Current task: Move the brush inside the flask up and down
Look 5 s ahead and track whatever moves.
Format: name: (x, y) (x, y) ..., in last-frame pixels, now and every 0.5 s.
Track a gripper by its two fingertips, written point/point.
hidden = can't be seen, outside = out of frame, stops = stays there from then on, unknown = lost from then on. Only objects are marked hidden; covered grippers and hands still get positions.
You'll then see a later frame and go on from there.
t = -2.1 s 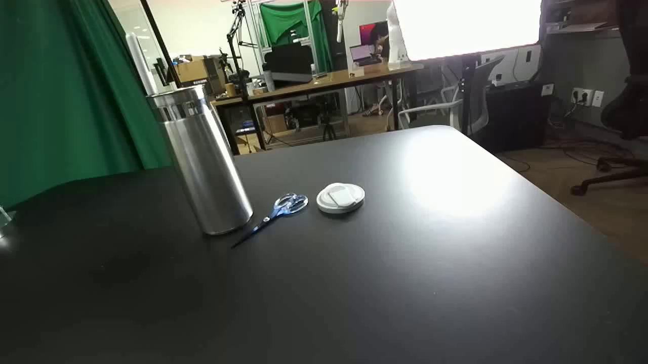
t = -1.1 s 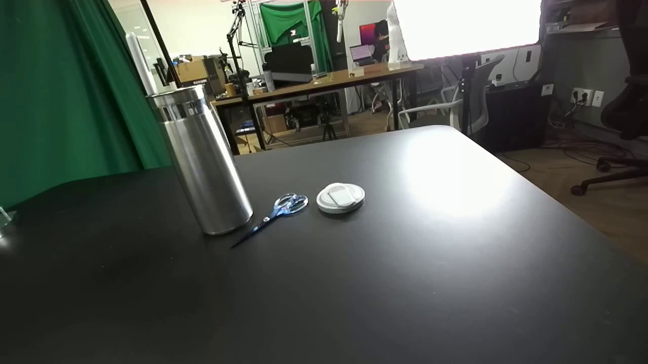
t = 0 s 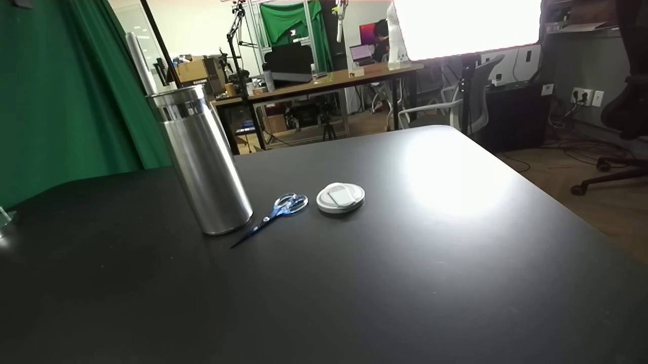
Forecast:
white bottle brush: (174, 125) (174, 125) (174, 125) (174, 125) (174, 125) (176, 125) (173, 122) (160, 91) (145, 53) (136, 26) (135, 23)
black robot gripper: (25, 7)/(101, 0) (72, 32)/(145, 24) (111, 54)/(182, 45) (103, 60)/(174, 50) (109, 68)/(169, 60) (140, 71)/(161, 66) (140, 69)/(152, 65) (121, 35)/(133, 31) outside outside outside

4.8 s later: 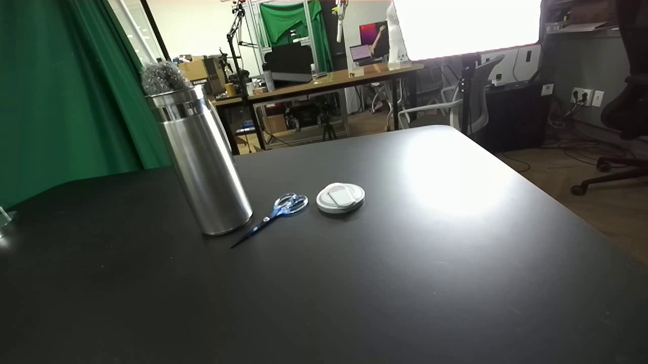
white bottle brush: (134, 15) (137, 34) (151, 67) (165, 93) (162, 84) (151, 58) (141, 33) (144, 47) (158, 87) (166, 108) (157, 77)
black robot gripper: outside outside outside (138, 33)/(151, 30) (135, 20)/(147, 17) outside outside outside (127, 26)/(140, 24) (140, 55)/(153, 53) outside

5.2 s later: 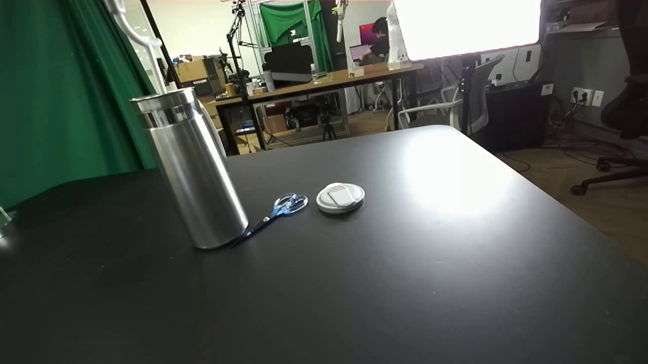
white bottle brush: (152, 57) (148, 56) (146, 62) (161, 104) (160, 99) (152, 59) (150, 63) (150, 82) (155, 108) (148, 85) (136, 51)
black robot gripper: outside outside outside (129, 49)/(144, 46) (137, 61)/(151, 58) outside outside outside (129, 53)/(143, 51) (129, 50)/(143, 48) outside

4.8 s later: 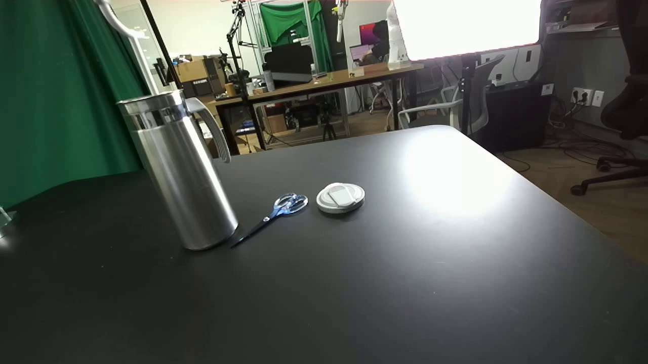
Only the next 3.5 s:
white bottle brush: (137, 50) (134, 54) (139, 63) (144, 71) (146, 75) (128, 49) (137, 88) (142, 125)
black robot gripper: outside outside outside outside (117, 14)/(131, 11) outside (104, 31)/(118, 28) (99, 48)/(134, 41)

